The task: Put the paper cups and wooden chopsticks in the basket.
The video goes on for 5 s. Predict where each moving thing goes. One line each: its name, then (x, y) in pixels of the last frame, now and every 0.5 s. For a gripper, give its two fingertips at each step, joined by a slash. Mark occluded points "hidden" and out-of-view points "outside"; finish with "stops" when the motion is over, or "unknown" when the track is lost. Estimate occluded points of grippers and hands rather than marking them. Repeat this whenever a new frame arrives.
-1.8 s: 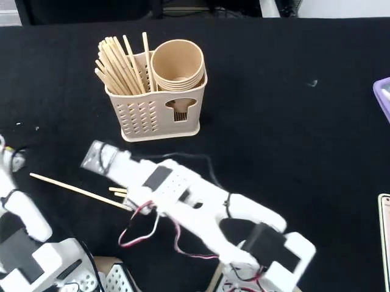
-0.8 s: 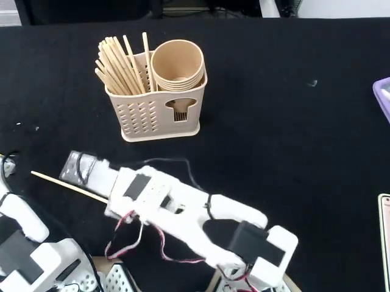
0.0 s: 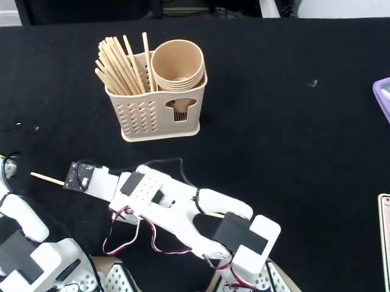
wooden chopstick: (83, 191) (82, 191) (82, 188) (81, 185) (80, 181) (87, 182) (93, 183) (109, 184) (160, 186) (159, 190) (159, 189)
wooden chopstick: (170, 206) (169, 205) (170, 201) (172, 195) (173, 190) (174, 190) (176, 191) (177, 192) (179, 192) hidden hidden
wooden chopstick: hidden (168, 210) (169, 206) (171, 201) (174, 196) (175, 196) (177, 197) (179, 197) (186, 197) hidden hidden
right gripper: (119, 204)/(125, 195) (123, 199)/(125, 194) (128, 193)/(130, 188) (133, 186)/(135, 181) (138, 179)/(141, 174) (136, 185)/(139, 180) (134, 190)/(136, 185) (141, 195)/(144, 191) (185, 200)/(188, 195) (167, 198)/(175, 185) (161, 196)/(171, 179)

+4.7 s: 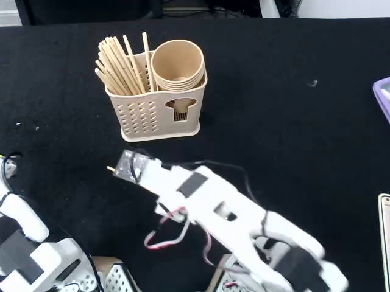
wooden chopstick: (158, 191) (159, 188) (160, 185) (160, 185) (156, 196) (156, 197) (151, 192) (148, 187) (154, 189) hidden hidden
wooden chopstick: hidden hidden hidden (180, 191) (201, 207) (195, 203) hidden (193, 209) (192, 209) stops
wooden chopstick: hidden hidden hidden (179, 194) (193, 206) (191, 207) (192, 210) (191, 213) (191, 216) (191, 216) (187, 214)
right gripper: (160, 198)/(170, 181) (161, 194)/(172, 177) (162, 191)/(174, 173) (162, 191)/(175, 173) (160, 203)/(171, 184) (154, 202)/(165, 184) (152, 196)/(157, 188) (151, 191)/(156, 183) (149, 196)/(158, 183) (147, 204)/(157, 186) (146, 203)/(154, 188)

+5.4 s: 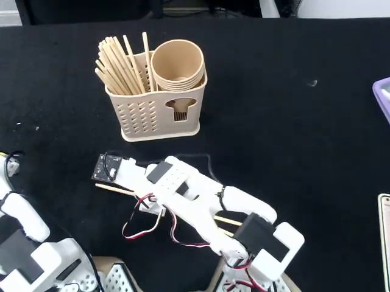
wooden chopstick: (150, 198) (140, 159) (129, 120) (96, 52) (97, 22) (112, 32) (126, 58) (129, 75) (127, 80) stops
wooden chopstick: (188, 210) (189, 203) (191, 196) (191, 196) (191, 196) (191, 196) (191, 196) (191, 196) (191, 196) (191, 196) (176, 156)
wooden chopstick: (184, 213) (168, 186) (151, 159) (101, 58) (101, 27) (118, 35) (137, 60) (146, 73) stops
left gripper: outside outside outside outside (13, 170)/(18, 167) (20, 170)/(25, 167) (31, 170)/(36, 167) (36, 171)/(41, 168) stops
right gripper: (146, 200)/(149, 195) (147, 169)/(151, 164) (147, 137)/(152, 133) (96, 54)/(103, 51) (77, 1)/(88, 0) (92, 8)/(106, 4) (105, 28)/(129, 15) (138, 88)/(163, 71) (167, 150)/(185, 134) (182, 198)/(195, 184) (176, 164)/(186, 154)

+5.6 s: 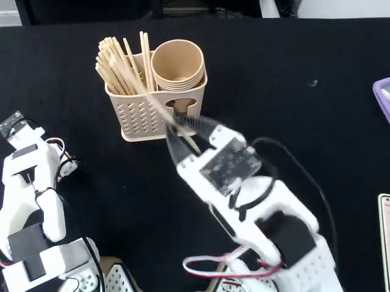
wooden chopstick: (157, 106) (129, 48) (113, 47) (146, 75) stops
left gripper: (37, 172)/(41, 169) (37, 172)/(41, 169) (37, 172)/(41, 169) (38, 169)/(43, 166) (48, 175)/(53, 173) (68, 194)/(73, 194) (84, 198)/(89, 198) stops
right gripper: (168, 123)/(174, 117) (130, 64)/(139, 58) (110, 53)/(118, 47) (148, 70)/(160, 60) (210, 123)/(216, 120) (227, 172)/(233, 170) (240, 194)/(245, 193) (251, 197)/(256, 197) stops

